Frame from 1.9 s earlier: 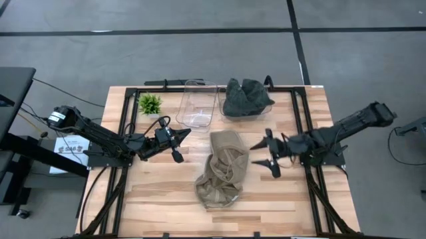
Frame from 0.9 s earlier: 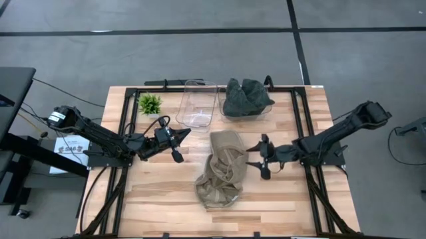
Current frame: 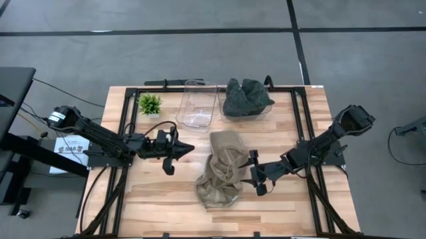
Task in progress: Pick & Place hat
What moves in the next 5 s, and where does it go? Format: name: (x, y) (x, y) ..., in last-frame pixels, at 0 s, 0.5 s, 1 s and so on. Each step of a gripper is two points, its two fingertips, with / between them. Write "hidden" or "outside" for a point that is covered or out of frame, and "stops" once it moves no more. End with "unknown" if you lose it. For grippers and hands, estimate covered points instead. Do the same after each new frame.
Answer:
tan baseball cap: (229, 157) (228, 157) (228, 155) (227, 149) (227, 145) stops
robot's left gripper: (195, 148)/(195, 148) (201, 155)/(201, 156) (202, 154)/(202, 154) (202, 154)/(202, 154) (202, 154)/(202, 154) (202, 154)/(202, 154) (202, 154)/(202, 154) (202, 154)/(202, 154) (202, 154)/(202, 154) (202, 154)/(202, 154) (202, 148)/(202, 148)
robot's right gripper: (241, 180)/(239, 168) (239, 182)/(237, 170) (243, 171)/(241, 160) (241, 154)/(243, 147) (242, 144)/(243, 142) (242, 142)/(242, 142) (241, 151)/(243, 144) (249, 158)/(251, 148) (248, 162)/(249, 156) (240, 159)/(240, 156) (239, 146)/(239, 146)

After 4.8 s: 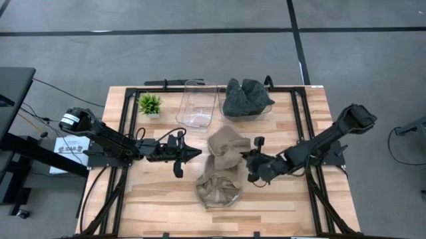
tan baseball cap: (228, 146) (230, 141) (227, 138) (225, 136) (224, 134) (225, 132) (226, 131) (226, 133) (224, 131) (220, 131) (219, 135)
robot's left gripper: (202, 152)/(202, 152) (203, 145)/(203, 146) (214, 153)/(214, 153) (219, 160)/(219, 160) (219, 148)/(219, 149) (216, 146)/(217, 150) (215, 143)/(216, 148) (215, 142)/(217, 147) (216, 143)/(218, 147) (217, 143)/(218, 147) (219, 152)/(219, 152)
robot's right gripper: (239, 154)/(239, 154) (240, 137)/(240, 137) (235, 130)/(235, 130) (234, 126)/(234, 126) (234, 126)/(234, 126) (235, 124)/(235, 124) (236, 128)/(236, 128) (236, 128)/(236, 128) (235, 124)/(235, 124) (233, 121)/(233, 121) (233, 128)/(233, 128)

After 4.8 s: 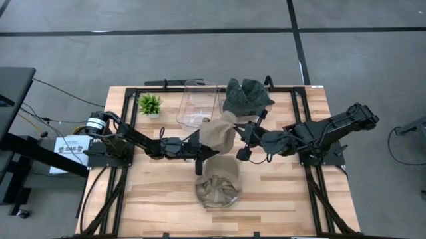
tan baseball cap: (218, 133) (220, 138) (221, 146) (222, 151) (220, 158) (218, 165) (219, 168) (217, 167) (221, 166) (222, 165) (220, 171)
robot's left gripper: (219, 151)/(219, 151) (219, 159)/(219, 159) (217, 165)/(217, 166) (215, 168)/(214, 168) (213, 173)/(212, 173) (210, 173)/(210, 173) stops
robot's right gripper: (231, 125)/(231, 125) (235, 130)/(235, 130) (238, 143)/(238, 141) (245, 151)/(245, 150) (240, 102)/(240, 102) (220, 127)/(220, 127) (226, 131)/(226, 131) (217, 133)/(217, 133) (224, 120)/(224, 120) (240, 96)/(240, 96) (223, 130)/(223, 130)

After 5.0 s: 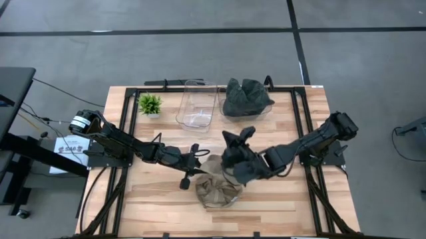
tan baseball cap: (220, 171) (222, 173) (219, 169) (215, 186) (207, 199) (203, 203) (202, 204) (202, 204) (202, 204) (202, 206) (201, 202)
robot's left gripper: (209, 172)/(209, 172) (209, 172)/(209, 172) (209, 173)/(209, 174) (205, 184)/(205, 185) (196, 200)/(196, 200) (193, 204)/(193, 204) (194, 202)/(194, 203) stops
robot's right gripper: (223, 130)/(223, 130) (223, 137)/(223, 137) (224, 121)/(224, 121) (239, 92)/(239, 92) (241, 121)/(241, 121) (245, 157)/(245, 157) (240, 169)/(240, 169) (230, 186)/(226, 179) (229, 194)/(222, 184) (225, 194)/(225, 193) (225, 194)/(225, 193)

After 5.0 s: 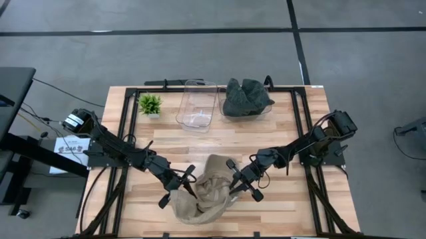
tan baseball cap: (201, 202) (201, 197) (207, 188) (208, 183) (208, 180) (208, 180) (206, 175) (206, 175) (203, 168) (211, 156) (213, 150)
robot's left gripper: (196, 200)/(194, 202) (201, 192)/(198, 198) (205, 183)/(202, 189) (208, 171)/(207, 178) (209, 170)/(207, 177) (209, 170)/(208, 176) (210, 162)/(209, 171) (208, 156)/(208, 165) (203, 165)/(202, 174) (198, 161)/(197, 171) (182, 144)/(179, 156)
robot's right gripper: (225, 194)/(225, 193) (224, 192)/(224, 191) (232, 175)/(232, 175) (232, 174)/(232, 174) (235, 176)/(235, 176) (234, 177)/(234, 177) (234, 177)/(234, 177) (234, 176)/(234, 176) (232, 168)/(232, 168) (244, 164)/(244, 164) (243, 163)/(243, 163)

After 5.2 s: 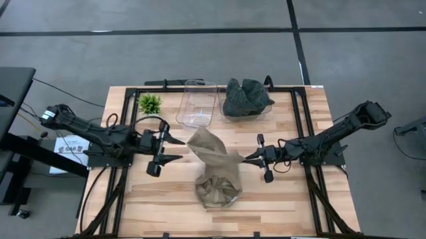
tan baseball cap: (212, 149) (212, 149) (213, 150) (214, 150) (214, 152) (215, 154) (207, 150) (203, 128) (199, 110) (196, 93) (197, 97)
robot's left gripper: (186, 144)/(183, 155) (199, 147)/(198, 158) (201, 142)/(201, 153) (204, 148)/(203, 158) (204, 151)/(203, 154) (204, 150)/(203, 151) (204, 142)/(204, 143) (195, 115)/(195, 116) (197, 89)/(198, 91) (196, 80)/(196, 81) (200, 84)/(200, 85)
robot's right gripper: (242, 161)/(242, 161) (242, 161)/(242, 161) (242, 162)/(242, 162) (242, 162)/(242, 162) (242, 163)/(242, 162) (243, 165)/(242, 162) (244, 168)/(242, 159) (244, 168)/(242, 160) (242, 164)/(241, 157) (243, 163)/(242, 157) (242, 157)/(242, 152)

